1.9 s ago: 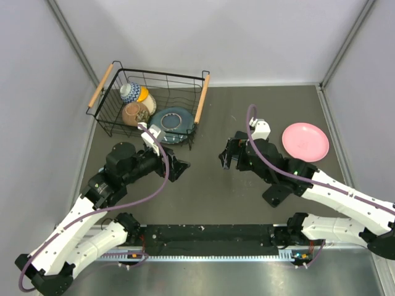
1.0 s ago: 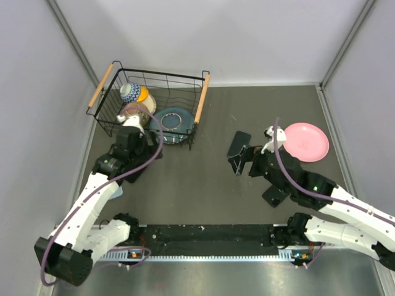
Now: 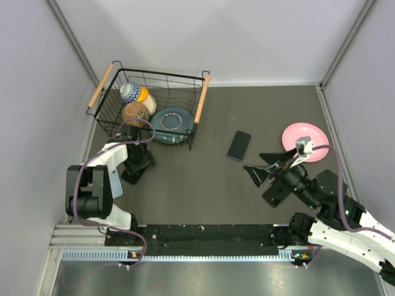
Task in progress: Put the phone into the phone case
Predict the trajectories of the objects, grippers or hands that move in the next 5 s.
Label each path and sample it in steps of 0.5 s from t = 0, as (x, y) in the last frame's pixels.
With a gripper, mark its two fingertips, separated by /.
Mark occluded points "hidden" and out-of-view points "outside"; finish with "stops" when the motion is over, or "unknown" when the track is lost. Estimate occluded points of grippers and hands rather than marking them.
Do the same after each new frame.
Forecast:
black phone case: (136, 168) (140, 169) (152, 178) (175, 183) (191, 186) (198, 187) stops
dark phone with blue edge: (239, 146) (239, 146) (239, 146) (239, 146) (239, 146) (239, 146) (239, 146) (239, 146) (241, 147) (241, 160) (223, 170)
robot's left gripper: (140, 174)/(153, 166) (146, 176)/(155, 171) (161, 180)/(163, 180) (186, 187)/(186, 187) (203, 190)/(209, 191) (182, 162)/(201, 165) (156, 167)/(177, 173) (152, 168)/(174, 173) (153, 168)/(174, 173) (163, 171)/(182, 178) (171, 169)/(187, 171)
robot's right gripper: (243, 164)/(259, 154) (246, 162)/(262, 154) (246, 163)/(262, 159) (241, 165)/(260, 165) (250, 158)/(270, 163) (241, 141)/(260, 148) (231, 140)/(250, 145) (232, 145)/(251, 150) (235, 148)/(250, 149) (234, 163)/(247, 161) (217, 175)/(227, 166)

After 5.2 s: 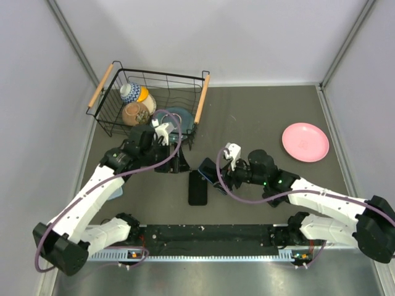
dark phone with blue edge: (214, 175) (208, 182) (207, 184) (204, 168) (201, 156) (200, 154) (211, 156) (217, 168) (209, 182) (205, 183) (206, 187)
robot's left gripper: (176, 168)/(190, 169) (193, 174)/(201, 173) (198, 178)/(198, 178) (192, 159)/(192, 159) (186, 156)/(186, 156) (182, 157)/(182, 157) (174, 168)/(181, 164) (174, 186)/(183, 182) (179, 187)/(187, 184) (186, 187)/(192, 186) (193, 190)/(199, 189)
robot's right gripper: (214, 183)/(221, 171) (210, 192)/(213, 177) (208, 192)/(213, 171) (221, 166)/(231, 162) (212, 162)/(216, 162) (204, 156)/(204, 156) (218, 155)/(219, 155) (220, 169)/(221, 169) (213, 177)/(213, 177) (210, 180)/(210, 180) (208, 182)/(210, 183)

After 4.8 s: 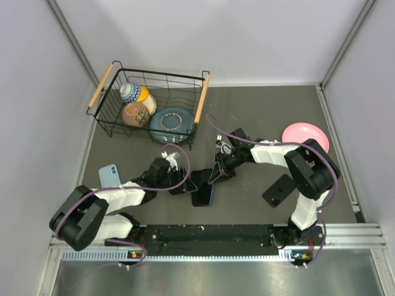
robot's left gripper: (191, 190)/(197, 188) (191, 187)/(198, 186) (185, 190)/(186, 190) (191, 187)/(192, 187) (192, 187)/(192, 187) (191, 188)/(192, 188) (186, 193)/(189, 193) (187, 190)/(192, 188) (191, 192)/(196, 190) (193, 194)/(196, 193) (193, 195)/(195, 194)
robot's right gripper: (209, 183)/(210, 184) (209, 180)/(211, 181) (207, 180)/(208, 180) (204, 180)/(204, 180) (203, 181)/(203, 181) (203, 181)/(203, 181) (204, 179)/(210, 181) (207, 180)/(216, 183) (202, 188)/(212, 190) (198, 187)/(207, 191) (200, 188)/(205, 190)

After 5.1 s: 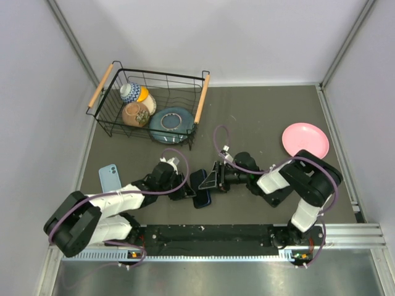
black phone case: (200, 189) (200, 188) (200, 189) (204, 180) (208, 181) (205, 192) (205, 200) (206, 199) (208, 195) (206, 188) (207, 182)
dark phone with blue edge: (201, 189) (200, 188) (200, 189) (204, 180) (208, 181) (205, 192) (205, 200) (206, 199) (208, 195) (206, 188) (207, 182)
robot's left gripper: (193, 195)/(195, 194) (192, 196)/(195, 195) (191, 196)/(195, 195) (186, 187)/(196, 185) (199, 183)/(204, 183) (203, 187)/(203, 187) (204, 195)/(204, 195) (205, 194)/(205, 194) (207, 191)/(208, 191) (204, 183)/(205, 183) (205, 177)/(205, 177)
robot's right gripper: (199, 187)/(204, 190) (202, 188)/(202, 189) (202, 189)/(202, 190) (211, 178)/(211, 178) (212, 184)/(212, 184) (211, 187)/(212, 186) (208, 175)/(213, 172) (211, 177)/(211, 177) (214, 176)/(215, 175) (215, 194)/(217, 190) (217, 199)/(217, 196)

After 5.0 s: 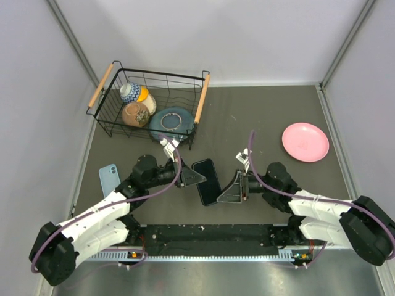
black phone case: (207, 182) (209, 179) (208, 184) (207, 188) (208, 189) (210, 187) (209, 187) (214, 186) (221, 179) (225, 180) (226, 181)
dark phone with blue edge: (207, 182) (209, 179) (208, 184) (207, 188) (208, 189) (210, 187) (209, 187) (214, 186) (221, 179) (225, 180) (226, 181)
robot's left gripper: (205, 178)/(205, 178) (206, 176)/(207, 176) (206, 177)/(207, 177) (205, 184)/(206, 184) (203, 183)/(207, 183) (205, 182)/(205, 182) (203, 182)/(203, 182) (181, 181)/(196, 179) (172, 179)/(189, 177) (164, 178)/(182, 175) (151, 177)/(170, 171)
robot's right gripper: (217, 199)/(217, 196) (218, 197)/(218, 197) (220, 191)/(223, 189) (214, 188)/(215, 187) (214, 187)/(214, 187) (216, 187)/(217, 187) (216, 185)/(216, 185) (221, 184)/(221, 184) (227, 176)/(227, 176) (231, 177)/(233, 177) (233, 174)/(234, 175)

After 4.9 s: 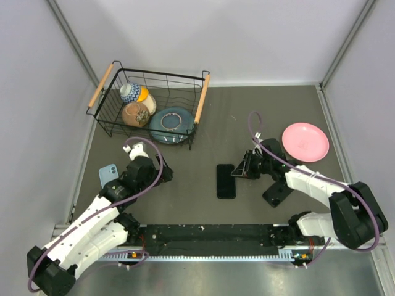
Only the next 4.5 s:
light blue phone case: (110, 181) (110, 181) hidden (110, 181) (111, 181) (124, 177) (159, 184) (173, 186) stops
robot's left gripper: (152, 177)/(171, 171) (129, 183)/(143, 168) (110, 195)/(117, 177) (111, 202)/(113, 185) (115, 201)/(116, 190) (125, 194)/(125, 194) (153, 202)/(153, 202) (164, 208)/(171, 195) (167, 200)/(180, 188) (183, 189)/(197, 188)
robot's right gripper: (233, 174)/(235, 175) (230, 182)/(233, 184) (228, 174)/(238, 177) (229, 175)/(238, 177) (230, 177)/(240, 178) (229, 172)/(239, 174) (233, 171)/(246, 174) (260, 164)/(278, 177) (280, 174)/(297, 190) (281, 173)/(296, 189)

